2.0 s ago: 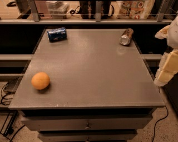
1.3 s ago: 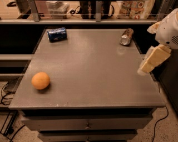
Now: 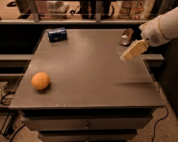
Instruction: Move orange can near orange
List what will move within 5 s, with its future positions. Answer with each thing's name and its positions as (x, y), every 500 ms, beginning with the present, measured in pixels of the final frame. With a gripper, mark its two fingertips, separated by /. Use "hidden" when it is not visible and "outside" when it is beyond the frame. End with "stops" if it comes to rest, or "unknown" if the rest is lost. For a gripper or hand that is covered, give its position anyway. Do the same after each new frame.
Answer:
copper orange soda can: (127, 37) (127, 37) (127, 37) (127, 37) (127, 37) (127, 37) (127, 37) (125, 35) (123, 33) (120, 31) (114, 29)
robot gripper: (122, 59)/(140, 28) (122, 54)/(142, 28) (122, 49)/(145, 28) (120, 45)/(144, 27) (118, 44)/(141, 26) (114, 42)/(137, 27) (112, 41)/(134, 30) (113, 39)/(131, 30) (115, 36)/(128, 29) (114, 34)/(125, 28) (110, 32)/(119, 26)

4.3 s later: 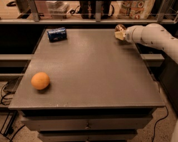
copper orange soda can: (122, 31) (116, 30) (109, 29) (102, 21) (96, 22) (95, 24) (91, 31) (85, 37) (80, 44) (75, 48) (71, 50)
robot gripper: (115, 34)/(127, 29) (111, 33)/(121, 27) (107, 32)/(115, 25) (101, 25)/(107, 17) (96, 26)/(102, 16) (95, 28)/(100, 18) (91, 35)/(94, 23) (86, 43)/(88, 29) (81, 50)/(83, 35) (76, 54)/(78, 39) (73, 56)/(74, 42)

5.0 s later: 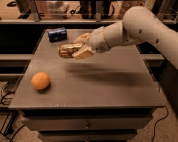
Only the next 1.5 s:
copper orange soda can: (71, 50) (67, 61) (63, 69) (60, 73)
orange fruit: (41, 81) (41, 81) (41, 81) (37, 83)
robot gripper: (73, 56)/(74, 42) (69, 66)/(69, 52) (65, 75)/(65, 60) (63, 81)/(64, 64)

